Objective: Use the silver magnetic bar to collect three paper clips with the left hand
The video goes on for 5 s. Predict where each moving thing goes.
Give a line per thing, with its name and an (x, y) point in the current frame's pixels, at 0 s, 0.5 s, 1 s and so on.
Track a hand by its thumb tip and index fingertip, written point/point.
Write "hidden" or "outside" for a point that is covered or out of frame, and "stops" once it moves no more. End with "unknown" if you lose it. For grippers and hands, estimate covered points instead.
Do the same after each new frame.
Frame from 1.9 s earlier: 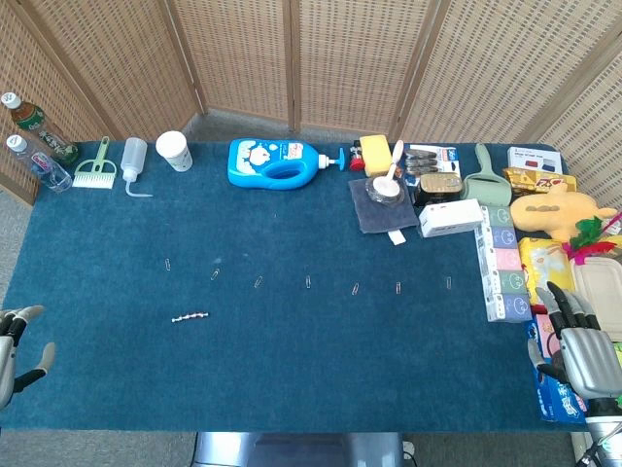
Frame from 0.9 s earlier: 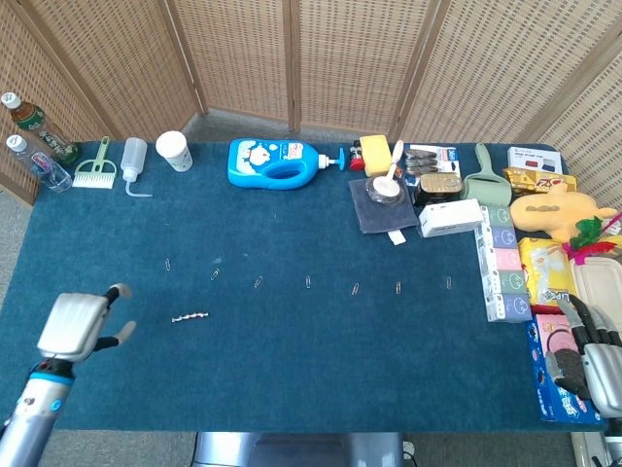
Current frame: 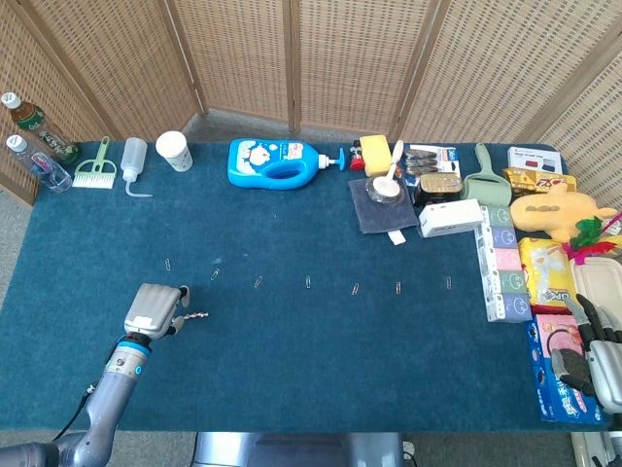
silver magnetic bar: (191, 316) (191, 316) (191, 316) (191, 316) (191, 316) (191, 316) (189, 315) (184, 306) (173, 291) (165, 271) (176, 265)
left hand: (182, 318)/(186, 304) (194, 316)/(197, 306) (195, 316)/(198, 307) (196, 317)/(199, 308) (196, 319)/(199, 309) (196, 319)/(199, 310) (195, 317)/(197, 310) (190, 309)/(192, 302) (179, 294)/(181, 286) (172, 274)/(173, 266) (183, 268)/(184, 260)
right hand: (555, 351)/(565, 299) (559, 352)/(570, 302) (564, 354)/(577, 303) (567, 354)/(580, 304) (569, 354)/(582, 305) (571, 356)/(585, 305) (573, 356)/(587, 307) (573, 357)/(588, 307) stops

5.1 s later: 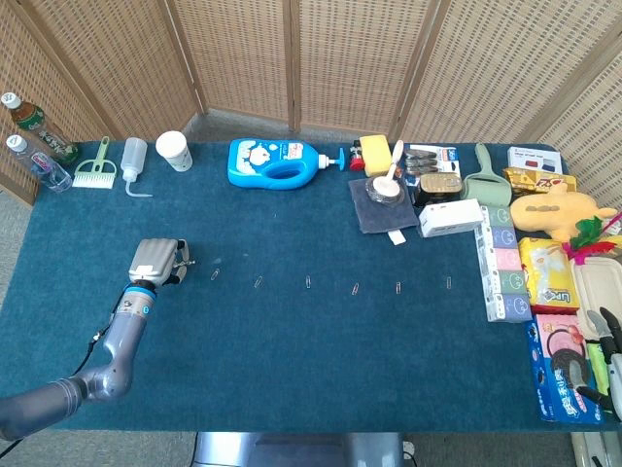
silver magnetic bar: (178, 265) (183, 265) (203, 263) (219, 267) (223, 268) (224, 270) (239, 271) (266, 274) (271, 275) (249, 246) (234, 237)
left hand: (185, 268)/(186, 260) (190, 267)/(191, 260) (210, 266)/(212, 259) (226, 270)/(228, 264) (230, 271)/(232, 265) (232, 272)/(234, 266) (246, 274)/(249, 267) (274, 278)/(276, 271) (279, 279)/(281, 272) (256, 250)/(258, 243) (241, 240)/(244, 232)
right hand: (573, 362)/(588, 311) (576, 363)/(593, 312) (577, 364)/(594, 313) (585, 368)/(604, 318) (588, 370)/(607, 320) (589, 371)/(607, 321) (587, 371)/(606, 321) (587, 373)/(606, 323) (590, 376)/(610, 326) (583, 373)/(603, 322) (578, 368)/(597, 318)

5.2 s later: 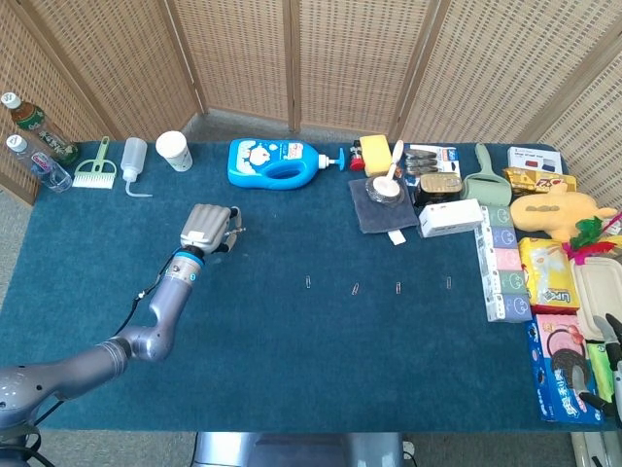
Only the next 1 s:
silver magnetic bar: (228, 233) (241, 238) (241, 238)
left hand: (235, 235)/(238, 228) (209, 254)/(217, 226) (120, 296)/(122, 263)
right hand: (576, 367)/(595, 316) (568, 353)/(584, 303) (549, 341)/(561, 290)

